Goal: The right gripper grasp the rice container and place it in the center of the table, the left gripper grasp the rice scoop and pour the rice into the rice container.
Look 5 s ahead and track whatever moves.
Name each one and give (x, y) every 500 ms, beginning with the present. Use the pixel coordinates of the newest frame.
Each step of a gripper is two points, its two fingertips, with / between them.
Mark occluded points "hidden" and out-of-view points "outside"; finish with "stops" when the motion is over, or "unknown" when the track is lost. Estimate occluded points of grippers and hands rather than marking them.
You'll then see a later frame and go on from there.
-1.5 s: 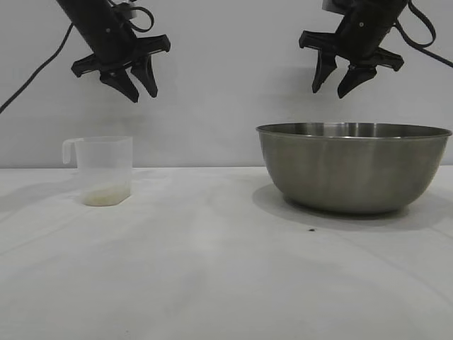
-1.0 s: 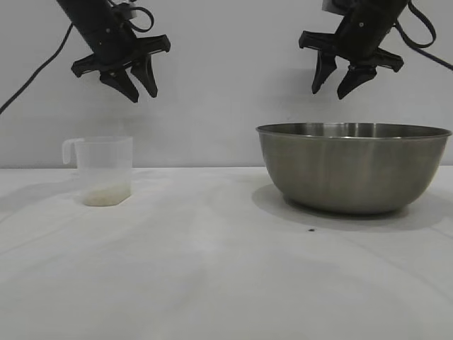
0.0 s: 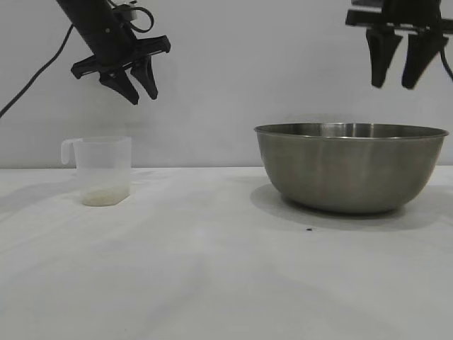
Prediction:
stainless steel bowl: (352, 166) (321, 169) (290, 172) (261, 176) stops
left gripper: (135, 103)/(154, 98) (135, 103)/(154, 98) (135, 103)/(154, 98) (135, 103)/(154, 98) (134, 104)/(153, 98) (132, 104)/(151, 99) (132, 105)/(151, 100) (145, 87)/(163, 81) (149, 84)/(167, 77) (124, 72)/(143, 66) (130, 61)/(149, 54)
right gripper: (377, 86)/(408, 88) (368, 111)/(389, 113) (359, 136)/(369, 137) (333, 137)/(344, 138) (339, 90)/(368, 90) (403, 59)/(438, 56) outside outside outside outside outside

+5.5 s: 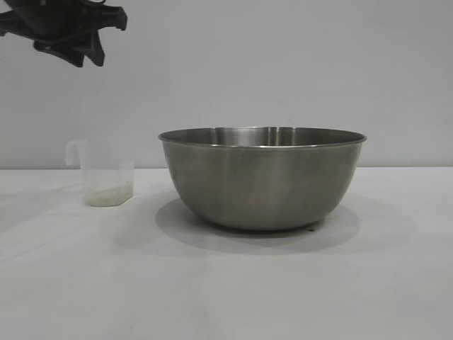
clear plastic measuring cup: (103, 170) (103, 170) (103, 170) (103, 170) (103, 170) (104, 170) (108, 164) (112, 137) (140, 80) (193, 62) (222, 57)
left gripper: (80, 67)/(101, 65) (51, 95)/(77, 93) (28, 150)/(61, 147) (17, 181)/(45, 178) (39, 195)/(67, 189) (61, 189)/(84, 181) (72, 167)/(95, 160) (81, 130)/(105, 123) (124, 62)/(136, 55) (197, 26)/(204, 20) (251, 19)/(252, 10)

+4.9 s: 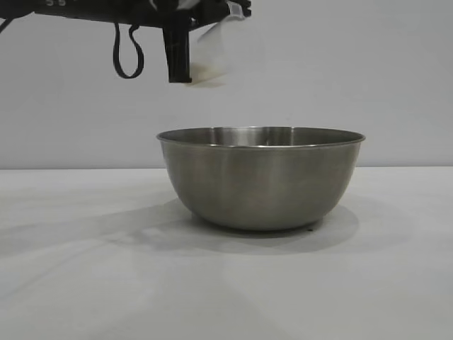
clear plastic measuring cup: (222, 52) (224, 82) (222, 96) (224, 107) (197, 92) (154, 68) (117, 101) (107, 155) (106, 181) (98, 180) (98, 180)
left gripper: (248, 13)/(249, 4) (262, 50)/(265, 40) (262, 69)/(267, 59) (266, 83)/(273, 73) (218, 74)/(227, 65) (141, 59)/(155, 52) (95, 91)/(105, 86) (82, 144)/(93, 139) (68, 182)/(79, 177) (52, 174)/(57, 165) outside

